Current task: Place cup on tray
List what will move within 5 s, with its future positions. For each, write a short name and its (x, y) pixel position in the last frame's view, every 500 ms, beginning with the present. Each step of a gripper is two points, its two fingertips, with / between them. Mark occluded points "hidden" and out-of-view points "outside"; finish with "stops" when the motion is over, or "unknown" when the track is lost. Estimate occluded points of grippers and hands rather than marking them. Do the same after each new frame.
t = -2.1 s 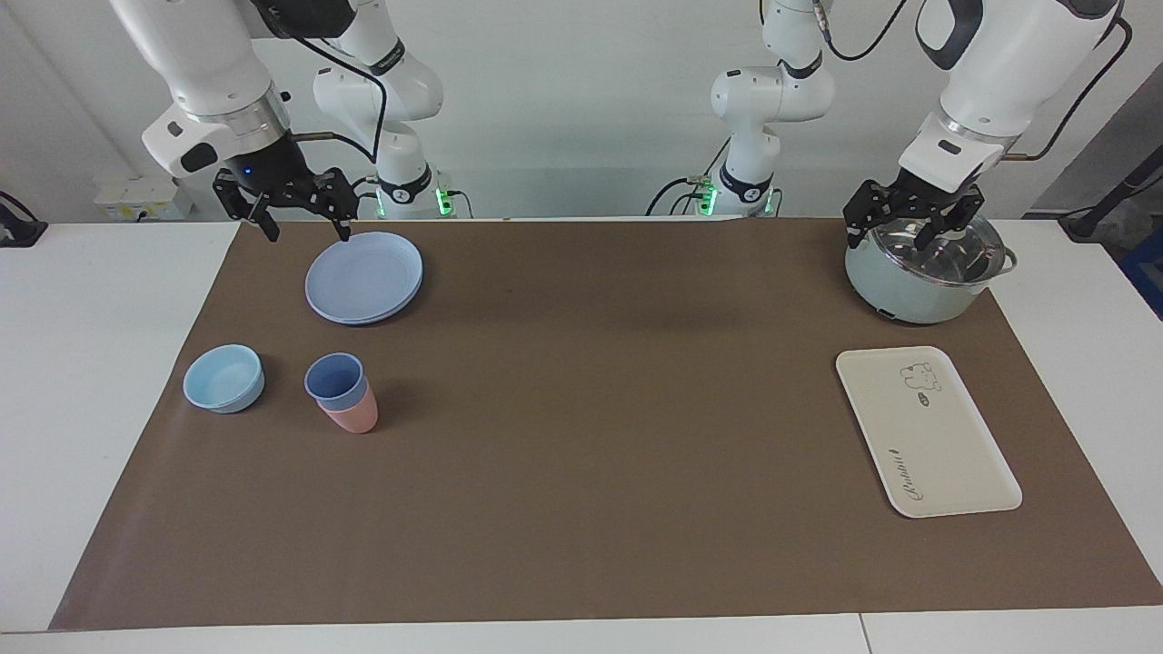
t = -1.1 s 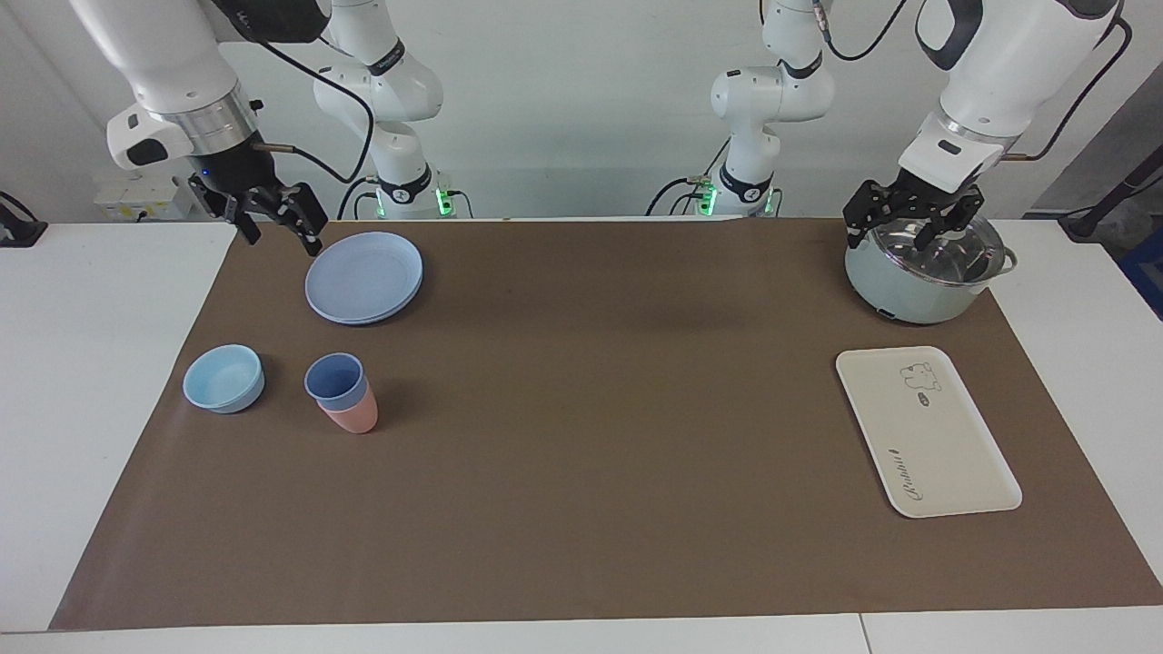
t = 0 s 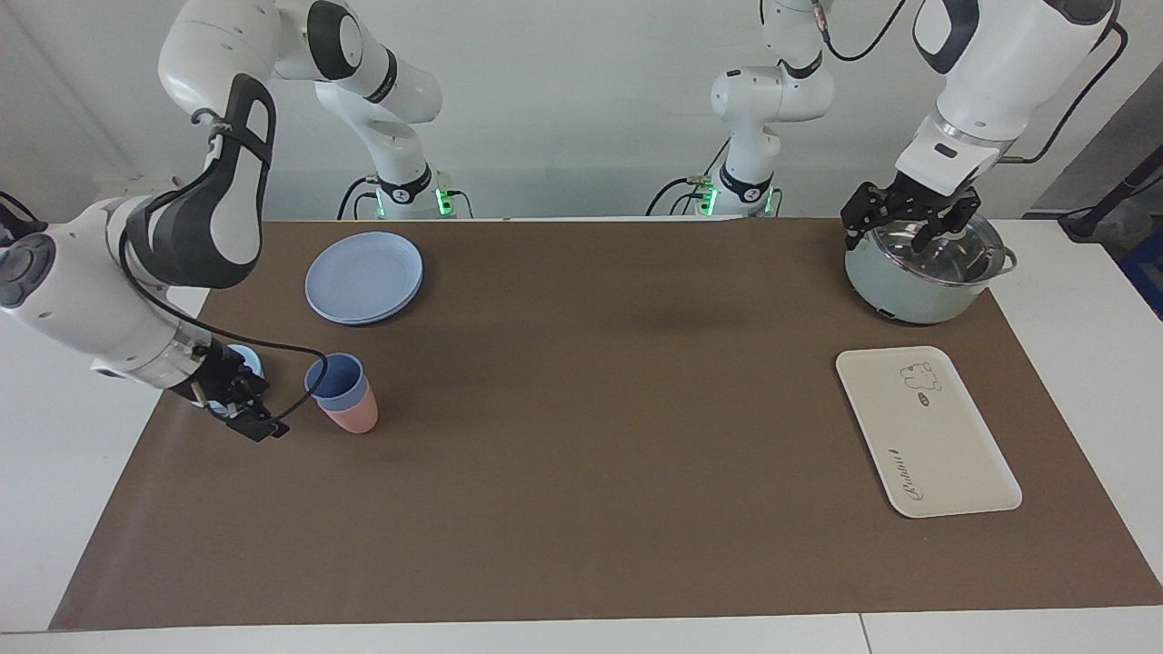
blue cup: (342, 389) (342, 389) (342, 389) (342, 389) (347, 390) (374, 384) (428, 362) (493, 332) (545, 320) (574, 318) (573, 320)
pink cup: (349, 403) (349, 403) (349, 403) (349, 403) (354, 403) (381, 398) (432, 378) (495, 354) (544, 346) (572, 344) (569, 345)
robot's left gripper: (853, 244)/(915, 246) (853, 245)/(914, 247) (852, 245)/(913, 248) (852, 246)/(914, 248) (852, 246)/(914, 248) (852, 246)/(914, 248) (853, 246)/(914, 248) (806, 265)/(859, 259) (638, 262)/(686, 259) (609, 287)/(648, 284) (579, 303)/(615, 301)
robot's right gripper: (264, 391)/(283, 431) (293, 396)/(306, 437) (330, 391)/(338, 435) (342, 386)/(347, 430) (356, 391)/(358, 432) (380, 391)/(381, 429) (435, 369)/(439, 408) (492, 334)/(500, 373) (544, 332)/(552, 370) (564, 332)/(571, 370) (563, 333)/(570, 371)

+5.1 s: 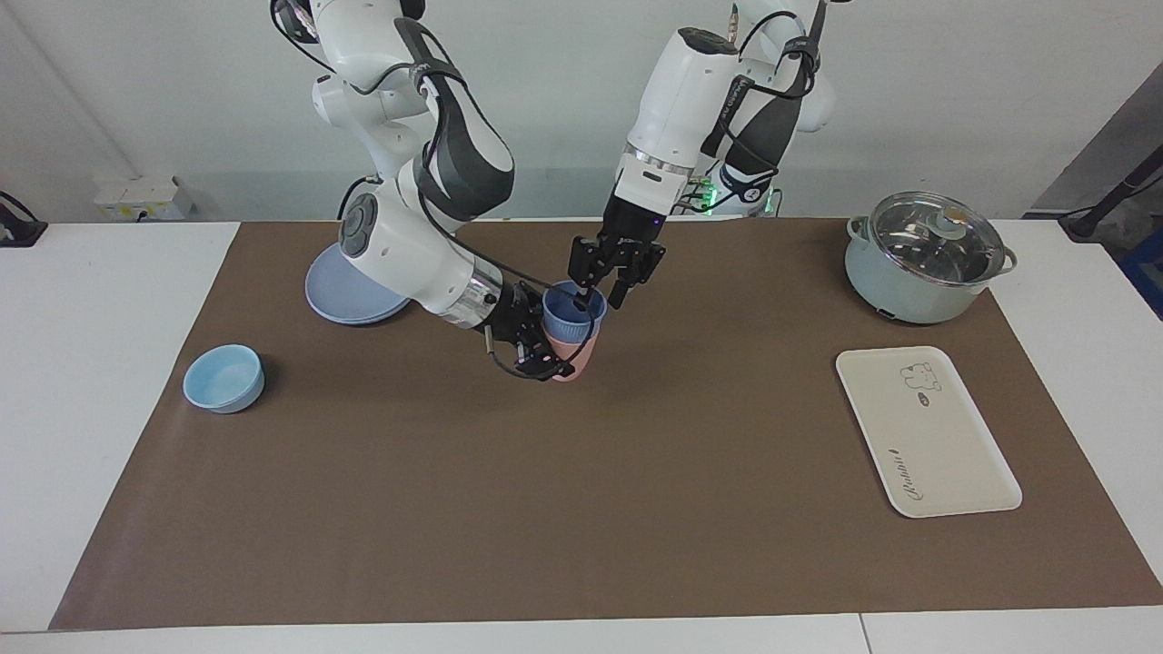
blue cup: (572, 320) (575, 314) (651, 287) (806, 313) (917, 360) (932, 393) (929, 411) stops
pink cup: (569, 345) (563, 345) (547, 348) (476, 369) (392, 391) (367, 398) stops
robot's left gripper: (581, 306)/(613, 304) (598, 303)/(601, 303) (665, 259)/(667, 258) (841, 295)/(844, 295) (949, 348)/(951, 347) (959, 386)/(961, 385) (953, 394)/(962, 394) (951, 382)/(994, 381) (937, 306)/(987, 310) (842, 278)/(896, 283) (796, 260)/(854, 265)
robot's right gripper: (563, 334)/(569, 371) (560, 336)/(566, 374) (556, 338)/(560, 376) (478, 360)/(471, 403) (402, 380)/(389, 421) (374, 390)/(362, 429) (383, 389)/(373, 427) (380, 386)/(366, 432) (367, 384)/(354, 429) (333, 373)/(336, 411) (298, 362)/(333, 382)

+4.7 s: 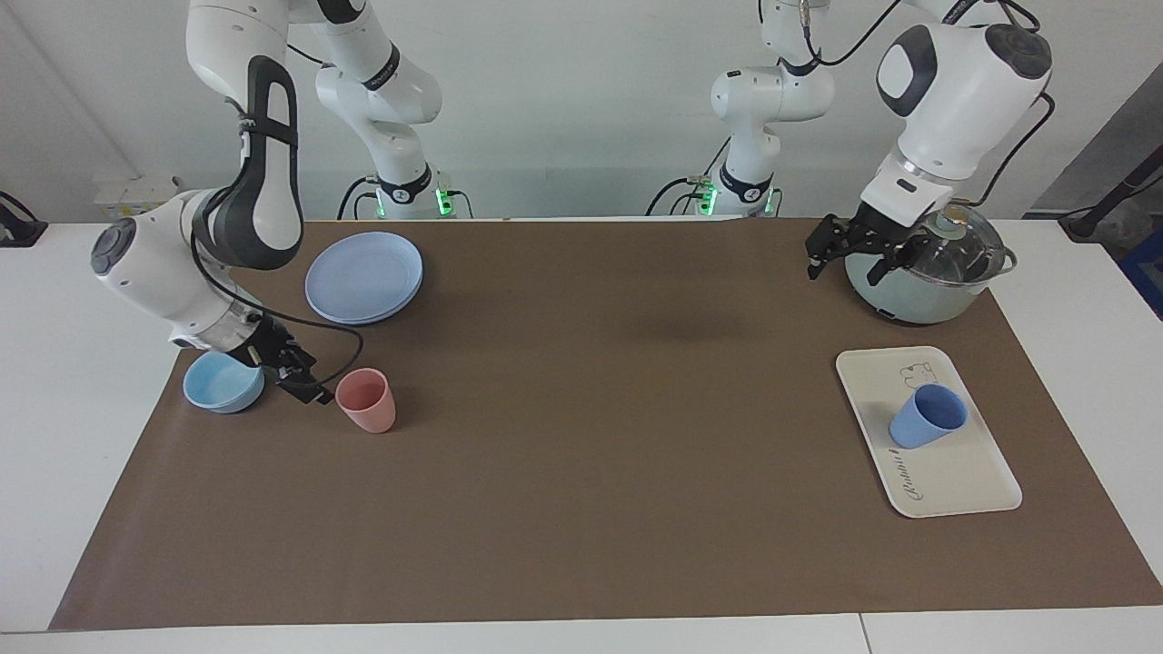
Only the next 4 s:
robot's left gripper: (817, 275)/(872, 280) (819, 245)/(879, 249) (867, 249)/(929, 249) (868, 246)/(930, 247) (891, 225)/(953, 227) (874, 230)/(936, 230) stops
robot's right gripper: (314, 367)/(329, 400) (302, 361)/(346, 375) (337, 319)/(393, 325) (317, 276)/(378, 282) (299, 246)/(364, 251) stops

